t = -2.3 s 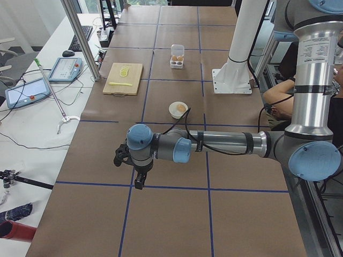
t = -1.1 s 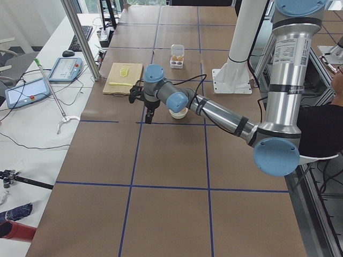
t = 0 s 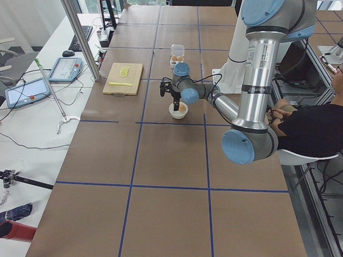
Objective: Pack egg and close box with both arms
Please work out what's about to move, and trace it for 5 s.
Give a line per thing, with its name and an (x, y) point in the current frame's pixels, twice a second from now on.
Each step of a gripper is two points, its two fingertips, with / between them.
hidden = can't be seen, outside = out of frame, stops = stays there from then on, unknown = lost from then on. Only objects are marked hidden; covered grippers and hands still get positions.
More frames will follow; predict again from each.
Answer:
brown egg: (181, 108) (181, 108) (181, 108) (181, 108) (180, 109) (180, 110) (176, 100) (171, 88) hidden hidden hidden
robot's left gripper: (175, 111)/(175, 101) (177, 112)/(178, 103) (180, 113)/(180, 104) (182, 115)/(182, 106) (182, 115)/(182, 107) (182, 115)/(182, 109) (181, 110)/(181, 104) (170, 89)/(171, 83) (170, 70)/(170, 64) (174, 64)/(175, 58) (174, 63)/(175, 57)

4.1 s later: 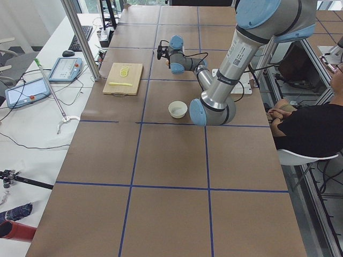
robot's left gripper: (170, 68)/(171, 61) (174, 63)/(175, 57) (174, 63)/(175, 57) (175, 65)/(175, 54) (172, 66)/(172, 55) (168, 70)/(168, 59) (155, 74)/(156, 62) (145, 84)/(148, 74) (137, 100)/(142, 90) (136, 124)/(143, 114) (135, 146)/(144, 133)
robot's right gripper: (168, 4)/(168, 1) (168, 4)/(169, 1) (168, 4)/(169, 1) (168, 4)/(169, 1) (167, 5)/(168, 2) (167, 21)/(168, 18) (175, 33)/(175, 33) (182, 46)/(182, 46) (179, 60)/(179, 60) (169, 59)/(169, 58) (159, 40)/(160, 34)

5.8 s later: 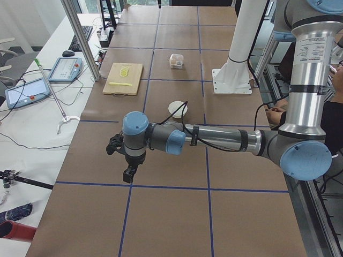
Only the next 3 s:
robot's left gripper: (130, 180)/(140, 164) (137, 184)/(146, 166) (140, 186)/(147, 168) stops
robot's right gripper: (161, 9)/(160, 5) (166, 6)/(166, 1) stops

